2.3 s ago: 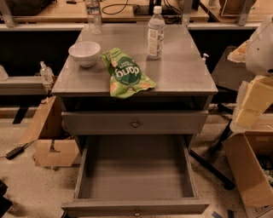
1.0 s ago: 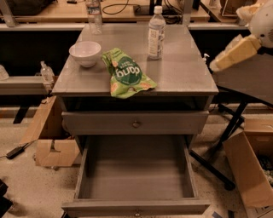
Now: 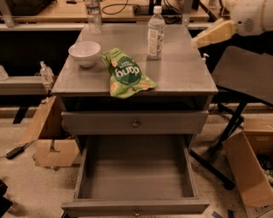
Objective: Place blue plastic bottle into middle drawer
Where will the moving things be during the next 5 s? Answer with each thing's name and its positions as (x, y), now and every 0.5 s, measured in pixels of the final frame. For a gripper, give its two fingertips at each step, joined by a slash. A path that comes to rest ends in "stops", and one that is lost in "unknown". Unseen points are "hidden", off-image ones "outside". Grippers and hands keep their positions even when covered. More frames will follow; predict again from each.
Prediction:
clear plastic bottle with white cap: (156, 35) (156, 35) (156, 35) (156, 35) (157, 34) (155, 34) (151, 26) (158, 9) (162, 9) (167, 32) (168, 60)
robot gripper with yellow fingers: (194, 43)/(222, 2) (174, 40)/(200, 8) (154, 37)/(177, 13) (141, 34)/(158, 19) (143, 31)/(149, 24) (144, 30)/(148, 24) (139, 24)/(144, 17) (145, 6)/(151, 4) (147, 3)/(154, 0) (149, 28)/(158, 18) (152, 63)/(161, 46)

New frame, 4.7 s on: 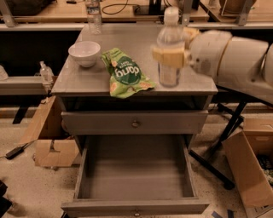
clear plastic bottle with white cap: (170, 50) (167, 61) (162, 63) (149, 93) (136, 123) (126, 143) (124, 145) (112, 154) (107, 162) (105, 166) (104, 165)
robot gripper with yellow fingers: (153, 52)/(163, 37) (151, 64)/(159, 47) (146, 66)/(155, 51) (134, 96)/(143, 81) (122, 126)/(131, 111) (113, 147)/(122, 131) (111, 148)/(119, 133) (101, 158)/(109, 144) (97, 165)/(104, 152) (96, 169)/(102, 156) (94, 169)/(102, 155)

